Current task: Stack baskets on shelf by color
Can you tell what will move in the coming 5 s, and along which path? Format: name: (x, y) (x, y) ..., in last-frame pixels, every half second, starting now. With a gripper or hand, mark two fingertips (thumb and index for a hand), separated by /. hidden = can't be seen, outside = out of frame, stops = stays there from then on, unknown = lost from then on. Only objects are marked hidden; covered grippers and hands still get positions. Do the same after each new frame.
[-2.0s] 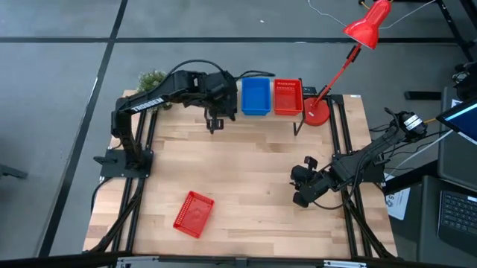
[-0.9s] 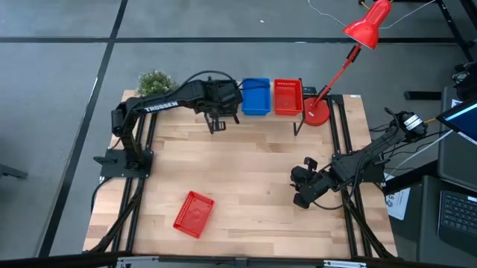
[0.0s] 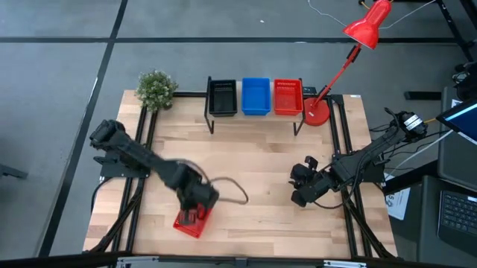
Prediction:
red plastic basket: (194, 214) (236, 203) (255, 193) (255, 193) (254, 190) (256, 185) (262, 166) (270, 131) (277, 96) (289, 86) (294, 86)
robot's left gripper: (194, 203)/(194, 205) (241, 188)/(241, 188) (210, 183)/(210, 184) (189, 182)/(189, 182) (190, 181)/(190, 181) (191, 176)/(191, 176) (189, 172)/(189, 172) (187, 167)/(187, 167) stops
robot's right gripper: (289, 183)/(291, 179) (282, 181)/(283, 177) (278, 209)/(277, 204) (259, 216)/(258, 211) (259, 214)/(258, 209) (258, 205)/(258, 201) (260, 199)/(260, 199) (265, 172)/(265, 172) (271, 122)/(271, 122) (287, 101)/(287, 101) (297, 103)/(297, 103)

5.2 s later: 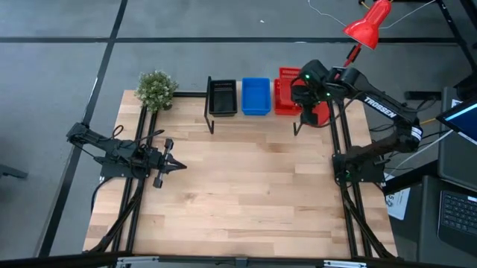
red plastic basket: (294, 87) (290, 91) (288, 96) stops
hand on the right: outside outside outside outside outside outside outside outside outside (436, 78)/(438, 84) (420, 41)/(423, 46)
hand on the left: outside outside outside outside outside outside outside outside outside (423, 3)/(423, 8) (362, 2)/(364, 5)
robot's right gripper: (295, 105)/(295, 105) (291, 106)/(291, 106) (291, 109)/(292, 106) (289, 106)/(290, 100) (285, 112)/(287, 108) (285, 150)/(286, 145) (291, 181)/(291, 176) (299, 176)/(298, 171) (302, 168)/(301, 163) stops

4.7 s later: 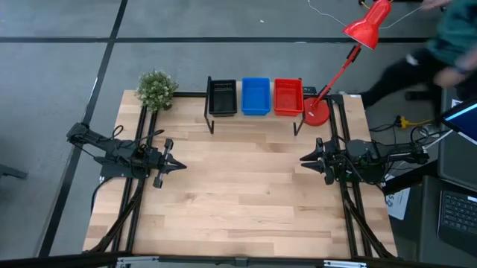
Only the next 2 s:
hand on the right: (436, 78)/(438, 84) (409, 16)/(413, 20) (292, 11)/(296, 15) outside outside
hand on the left: (423, 3)/(423, 8) (321, 1)/(324, 3) outside outside outside

